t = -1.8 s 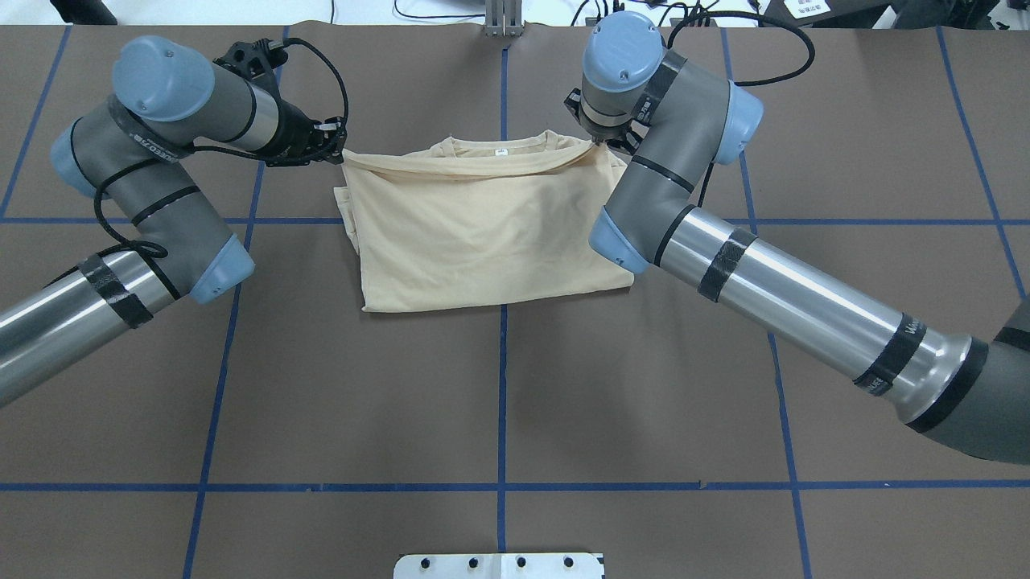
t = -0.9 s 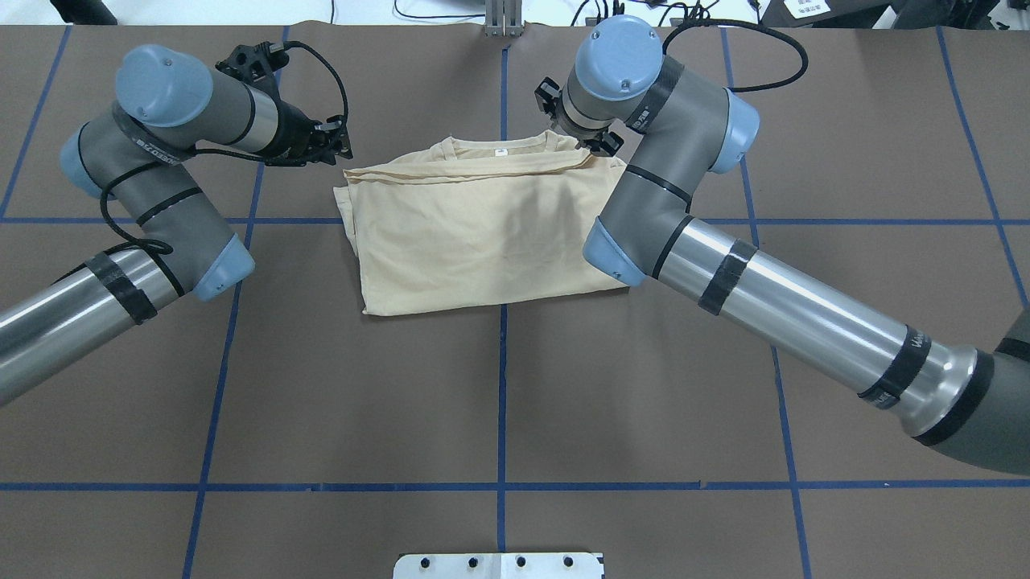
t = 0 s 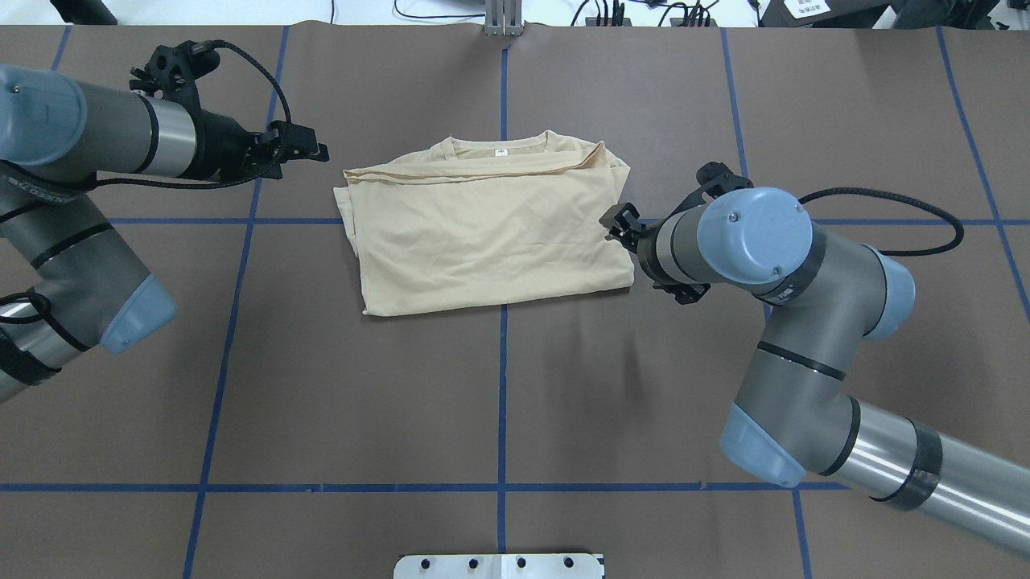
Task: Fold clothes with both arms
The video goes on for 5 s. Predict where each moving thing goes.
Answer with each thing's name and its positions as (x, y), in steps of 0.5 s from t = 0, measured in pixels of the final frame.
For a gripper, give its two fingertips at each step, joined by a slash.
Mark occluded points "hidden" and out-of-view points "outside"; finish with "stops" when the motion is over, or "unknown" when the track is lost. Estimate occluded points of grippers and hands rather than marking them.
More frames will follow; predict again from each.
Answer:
cream T-shirt: (484, 225) (484, 225) (484, 225) (484, 225) (484, 225) (484, 225) (484, 227) (515, 267) (547, 360) (557, 393) (557, 394)
robot's left gripper: (288, 170)/(325, 156) (280, 168)/(324, 153) (277, 161)/(321, 145) (277, 159)/(321, 144) (274, 156)/(319, 140) (273, 157)/(317, 141) (275, 157)/(318, 141) (290, 153)/(333, 136) (331, 171)/(374, 149) (357, 221)/(404, 191) (373, 325)/(423, 295)
robot's right gripper: (612, 237)/(655, 281) (612, 251)/(649, 295) (612, 239)/(644, 278) (613, 241)/(644, 279) (609, 242)/(637, 276) (615, 258)/(627, 272) (621, 271)/(621, 271) (645, 334)/(646, 335) (614, 501)/(615, 501) (657, 539)/(678, 555) (648, 418)/(697, 468)

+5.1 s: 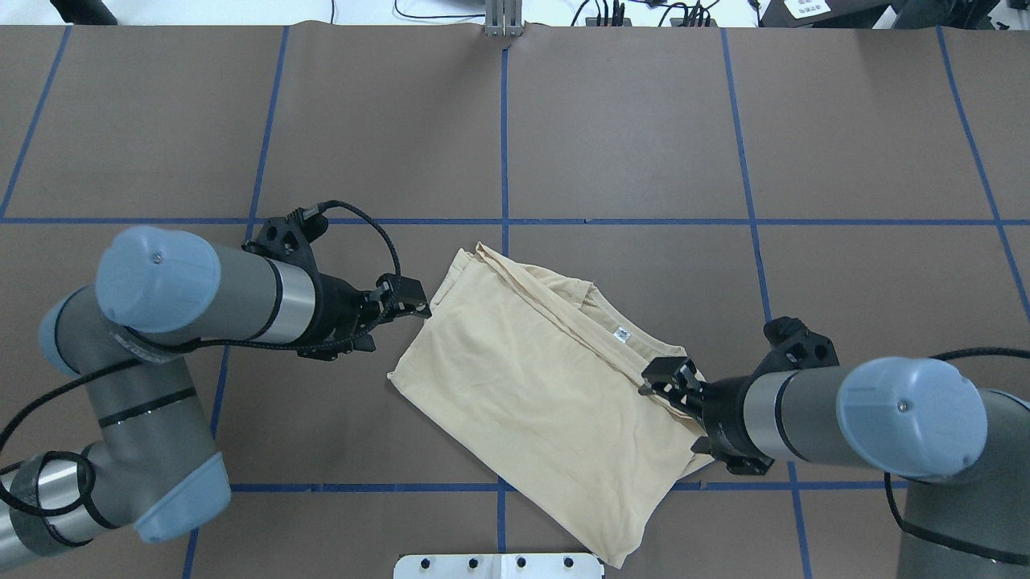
cream T-shirt: (557, 394) (557, 394) (557, 394) (557, 394) (557, 394) (552, 386) (507, 341) (496, 332) (486, 323) stops
robot's left gripper: (376, 343)/(427, 314) (383, 383)/(432, 360) (382, 378)/(425, 358) (385, 376)/(420, 360) (398, 369)/(407, 364) (401, 339)/(401, 339) (386, 206)/(387, 206) (378, 162)/(403, 148) (357, 176)/(394, 155) stops
robot's right gripper: (644, 388)/(692, 440) (634, 328)/(680, 376) (638, 328)/(683, 374) (640, 329)/(685, 374) (641, 329)/(687, 374) (645, 326)/(690, 371) (647, 326)/(693, 370) (635, 326)/(681, 370) (569, 366)/(616, 408) (555, 389)/(598, 432) (554, 388)/(596, 429)

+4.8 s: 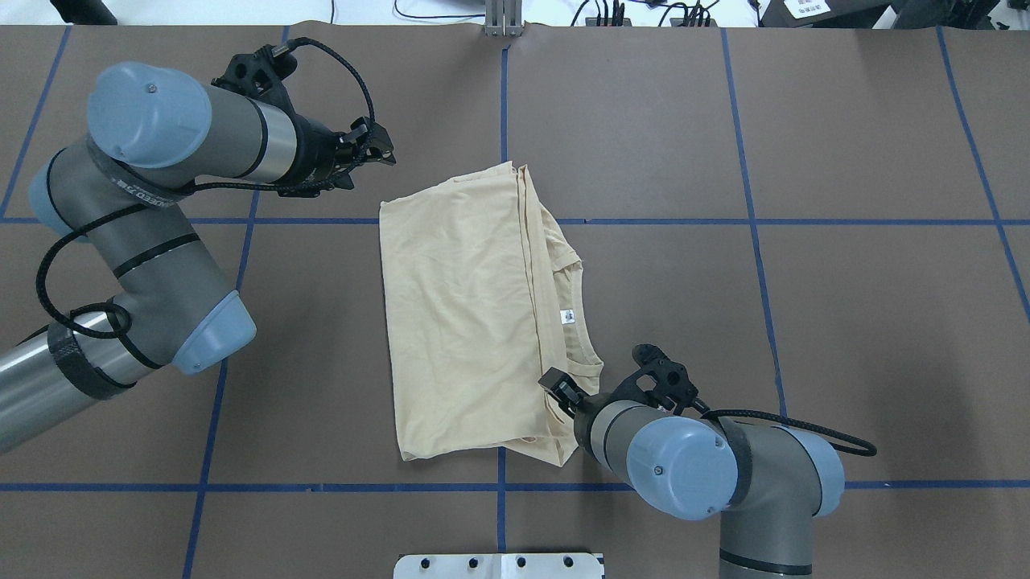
robot's left gripper: (353, 180)/(391, 158) (353, 180)/(391, 158) (353, 180)/(392, 157) (354, 179)/(392, 157) (354, 178)/(393, 155) (357, 184)/(396, 161) (371, 277)/(421, 241) (381, 386)/(428, 343) (382, 456)/(424, 418) (394, 483)/(433, 448) (402, 482)/(436, 453)
robot's right gripper: (552, 388)/(594, 430) (558, 389)/(598, 429) (558, 390)/(597, 430) (560, 393)/(593, 428) (574, 409)/(575, 411) (577, 412)/(577, 413) (584, 427)/(584, 428) (589, 435)/(590, 436) stops

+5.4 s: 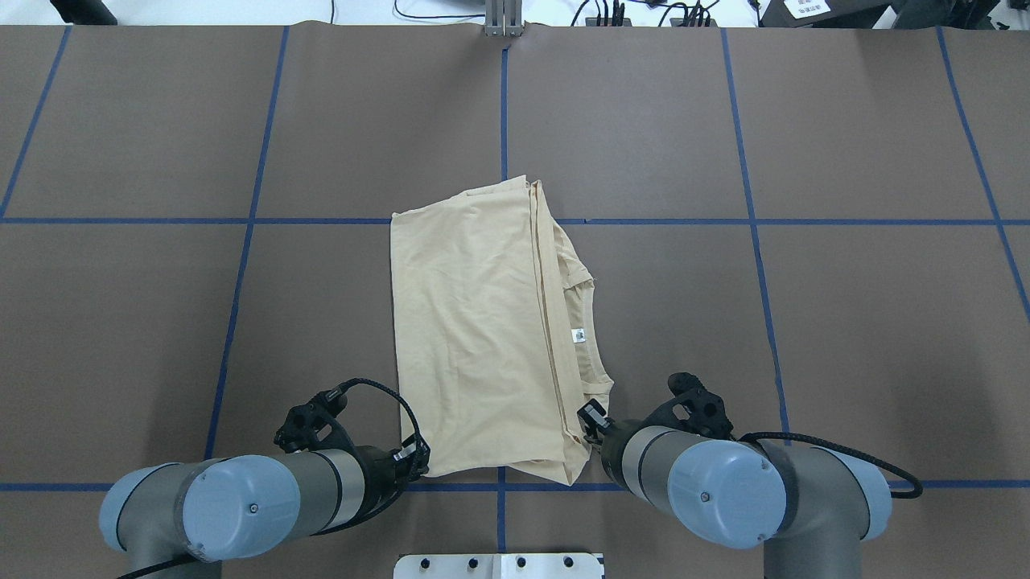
cream T-shirt: (491, 333) (492, 336) (489, 337) (484, 311) (479, 285) (477, 263) stops
robot's left gripper: (414, 472)/(428, 460) (419, 470)/(420, 469) (395, 430)/(397, 429) (376, 284)/(377, 283) (385, 231)/(386, 230) (371, 205)/(375, 203) (340, 185)/(380, 160) (322, 188)/(367, 174) (212, 186)/(263, 197) (24, 173)/(71, 204) outside
robot's right gripper: (591, 436)/(592, 437) (595, 436)/(596, 437) (593, 399)/(594, 400) (567, 273)/(568, 274) (546, 227)/(547, 228) (540, 180)/(551, 192) (539, 93)/(575, 135) (588, 131)/(638, 165) (734, 133)/(792, 146) (893, 129)/(953, 126) outside

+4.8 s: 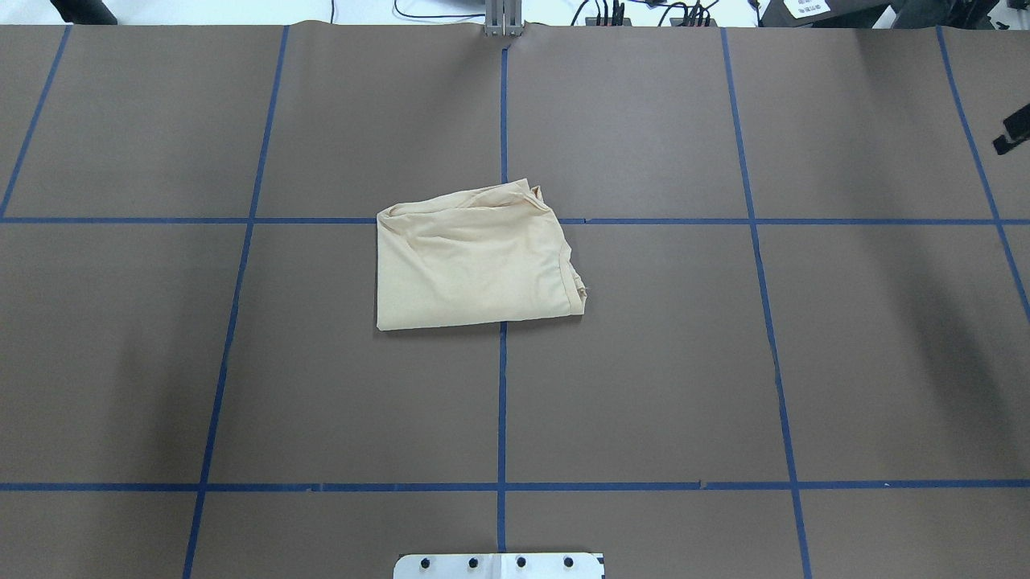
robot's right gripper: (994, 149)/outside outside outside outside outside outside outside stops

